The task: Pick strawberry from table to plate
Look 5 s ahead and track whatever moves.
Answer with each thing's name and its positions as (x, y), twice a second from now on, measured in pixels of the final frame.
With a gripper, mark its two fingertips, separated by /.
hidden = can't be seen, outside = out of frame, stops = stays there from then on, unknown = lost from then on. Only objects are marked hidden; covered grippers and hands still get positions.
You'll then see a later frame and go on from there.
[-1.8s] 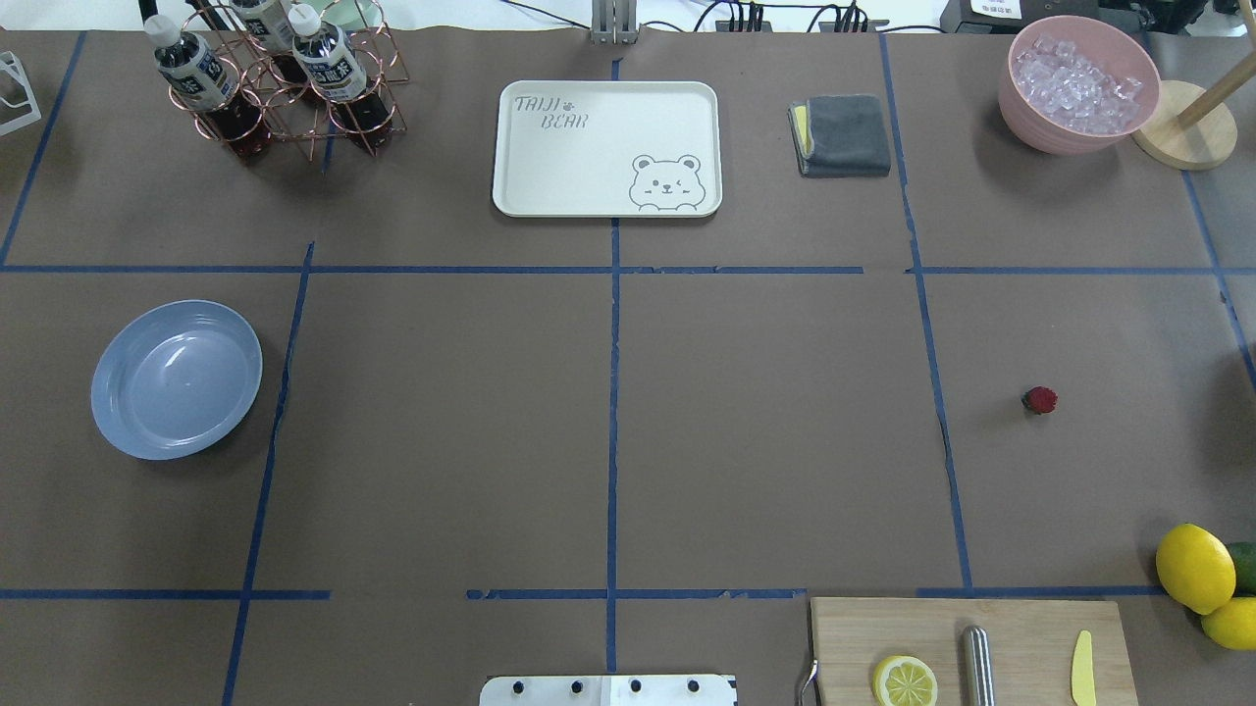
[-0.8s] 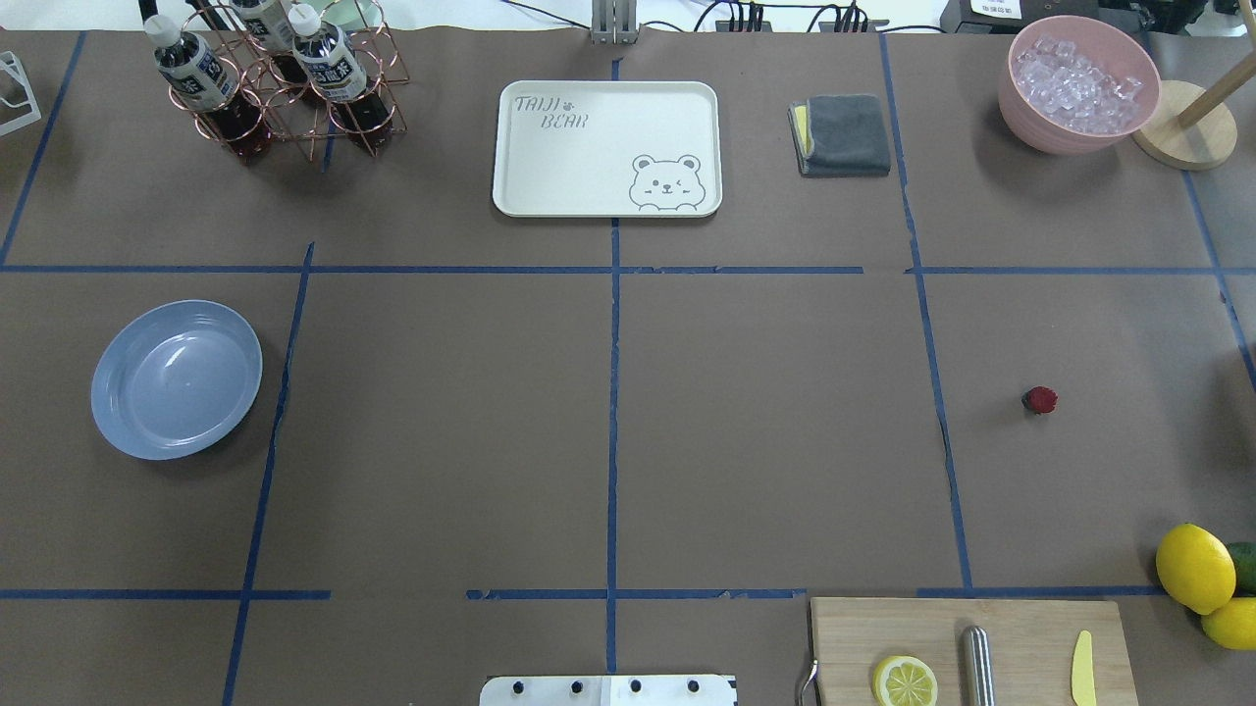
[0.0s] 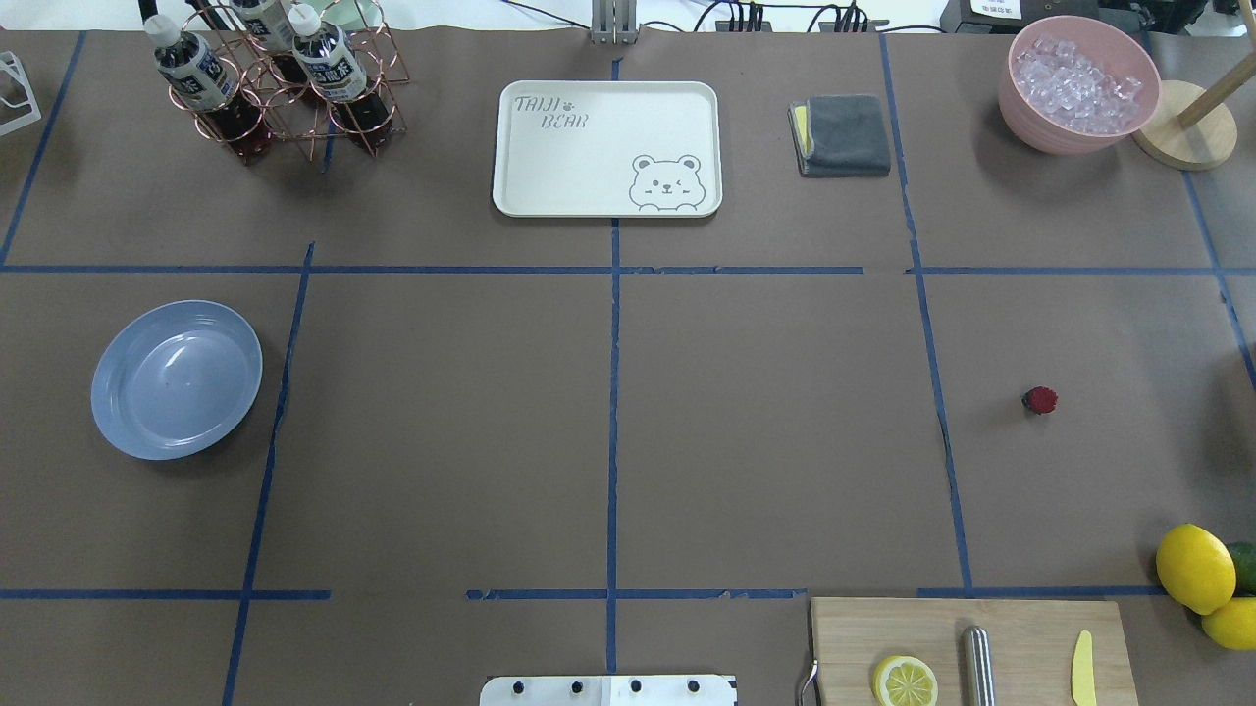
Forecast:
blue round plate: (177, 378) (177, 378) (177, 378) (177, 378) (177, 378) (187, 388) (245, 365) (426, 336) (545, 364) (603, 407) (606, 416)
robot's left gripper: outside outside/(39, 282) (57, 313)/(102, 329) (72, 351)/(103, 359) (89, 367)/(118, 375) (114, 374)/(116, 375) (170, 341)/(172, 341) (348, 303)/(350, 303) (502, 355)/(505, 355) (526, 390)/(529, 391) (522, 393)/(541, 396)

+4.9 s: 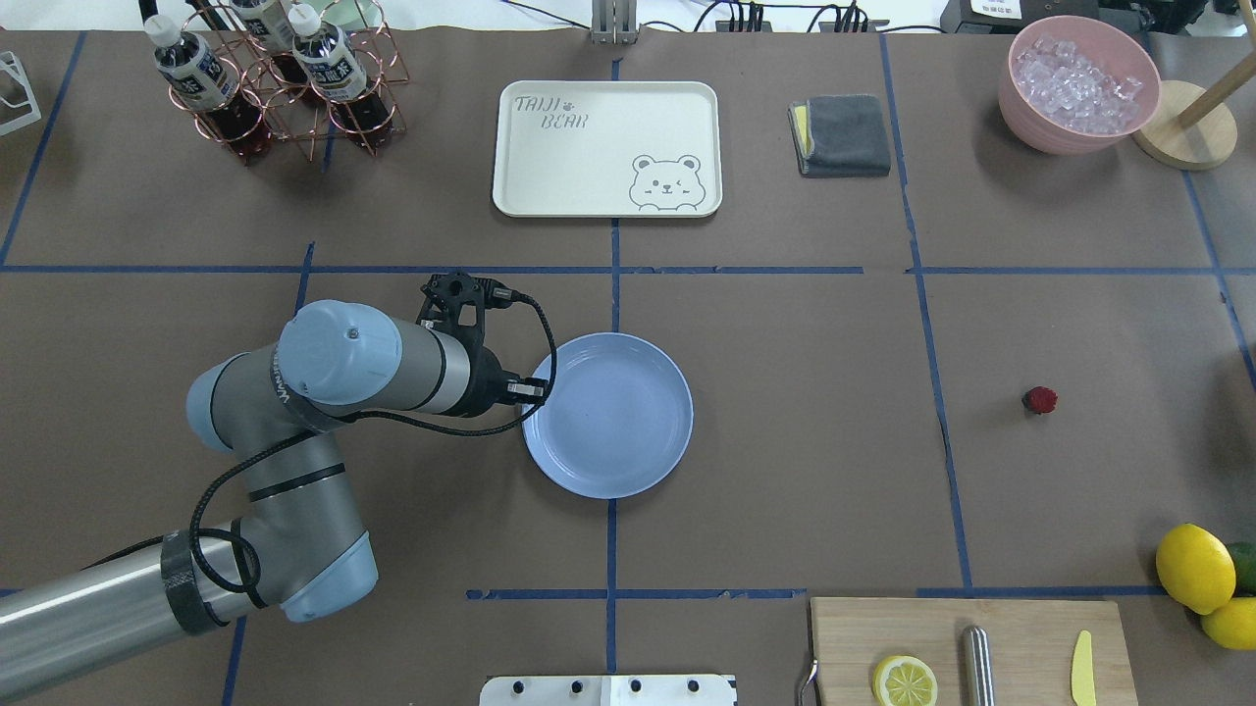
robot's left gripper: (526, 393)/(537, 395) (492, 373)/(548, 384) (333, 232)/(401, 262) (24, 168)/(99, 196) outside outside stops
robot's right gripper: outside outside outside (1232, 228)/outside (1118, 237)/(1182, 222) (999, 309)/(1073, 297) (1013, 389)/(1084, 375) stops

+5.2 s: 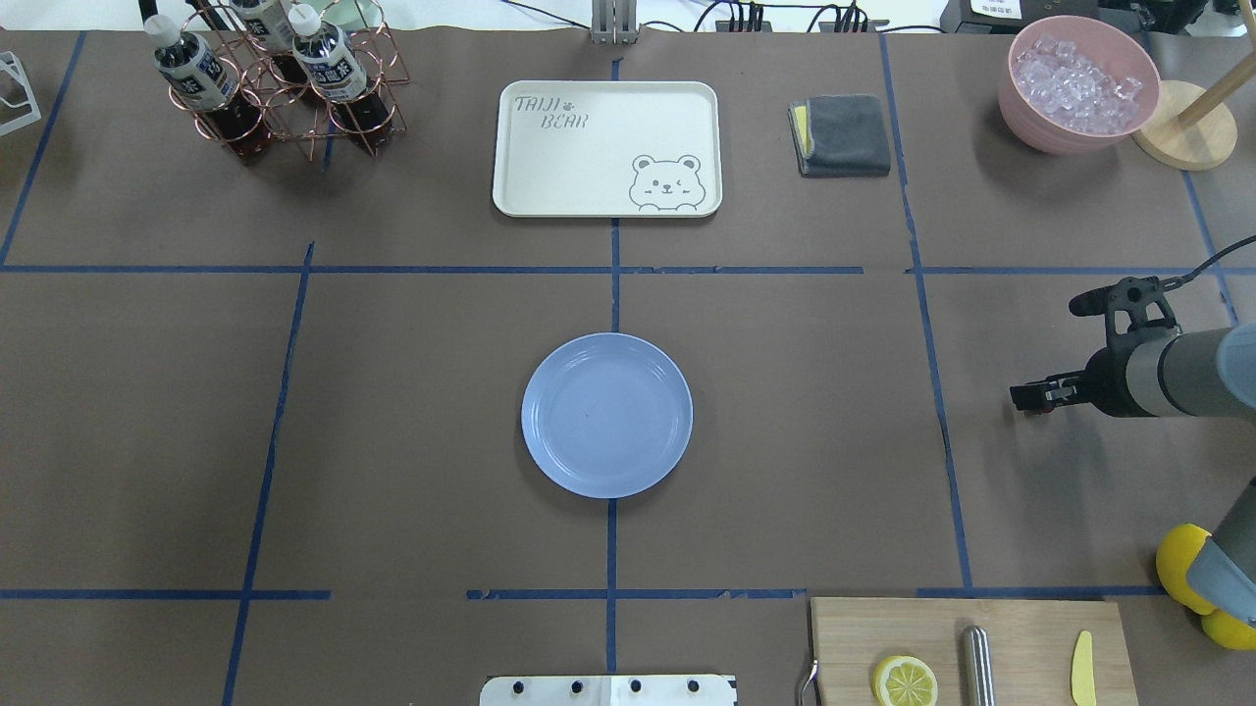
robot's right gripper: (1013, 394)/(1073, 380) (1010, 399)/(1066, 385) (1014, 398)/(1050, 390) (952, 369)/(975, 365) (770, 342)/(795, 342) (655, 363)/(681, 364) (611, 392)/(636, 394) (602, 408)/(627, 410) (603, 409)/(630, 411) (576, 387)/(649, 391) (723, 275)/(800, 272)

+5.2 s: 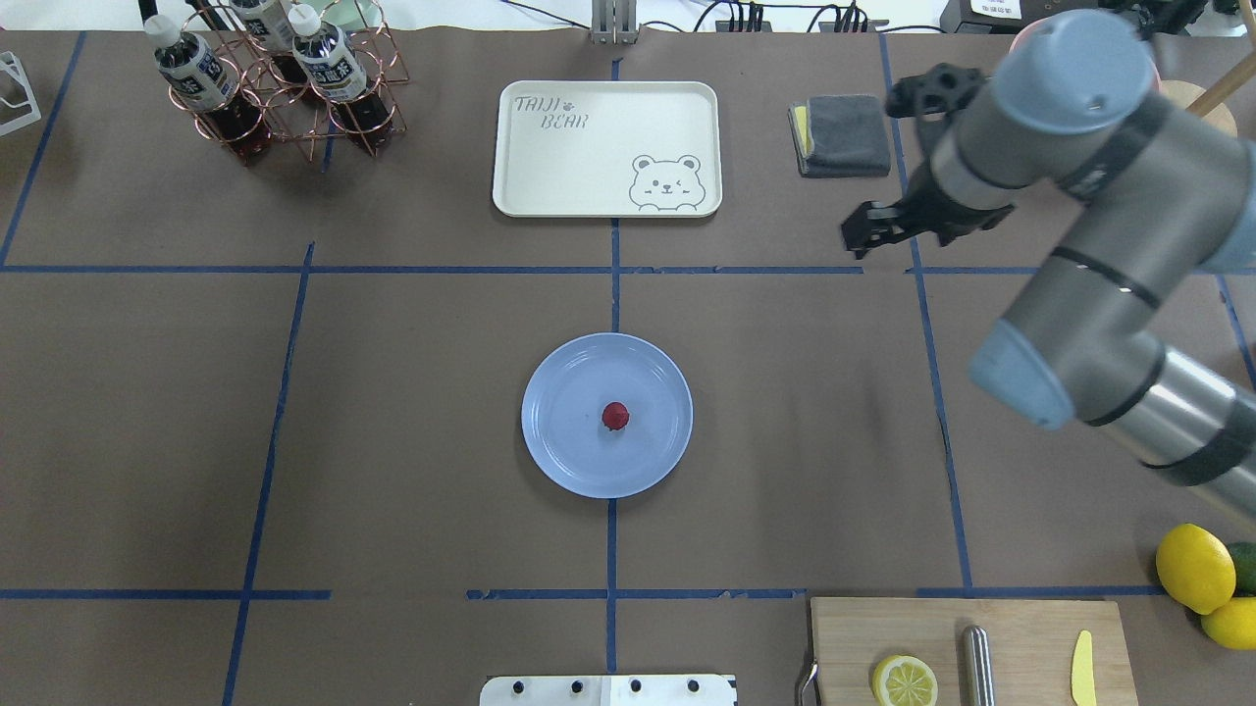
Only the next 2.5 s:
robot's right gripper: (861, 252)/(938, 239) (1212, 257)/outside outside outside stops

